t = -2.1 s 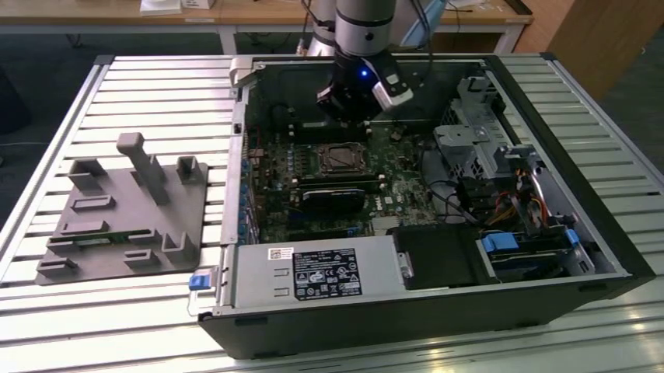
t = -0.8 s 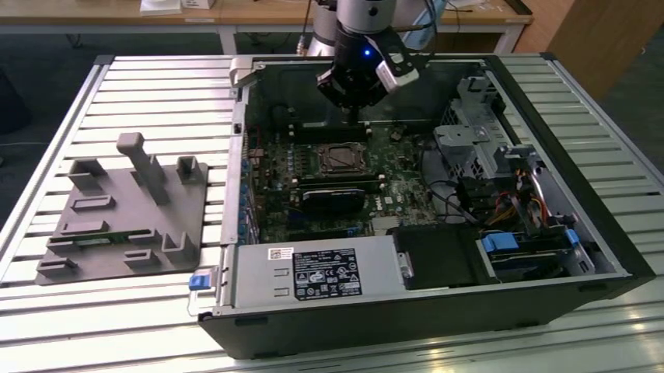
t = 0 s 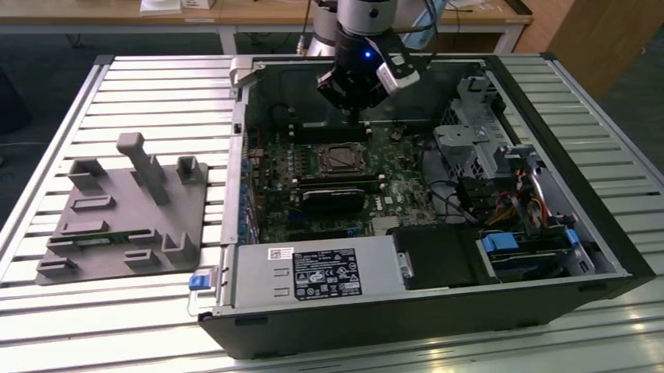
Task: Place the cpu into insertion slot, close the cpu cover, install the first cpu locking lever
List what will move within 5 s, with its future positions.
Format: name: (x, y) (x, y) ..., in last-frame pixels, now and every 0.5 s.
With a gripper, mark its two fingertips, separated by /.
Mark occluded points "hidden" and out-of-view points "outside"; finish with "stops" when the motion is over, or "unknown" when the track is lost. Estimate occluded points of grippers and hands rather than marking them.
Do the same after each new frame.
gripper: (351, 129)/(351, 129) (352, 131)/(351, 131) (353, 136)/(352, 136) (354, 142)/(354, 142) (354, 144)/(354, 144) (354, 147)/(354, 147) (355, 150)/(354, 150) (355, 156)/(355, 156) (355, 161)/(354, 161) (350, 163)/(349, 163) (349, 167)/(349, 167)

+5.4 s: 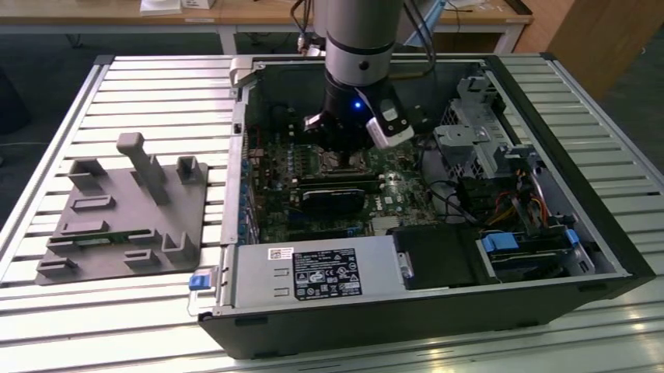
gripper: (342, 169)/(341, 169) (336, 172)/(336, 172) (336, 175)/(335, 175) (333, 174)/(333, 174) (331, 176)/(331, 176) (330, 176)/(329, 176) stops

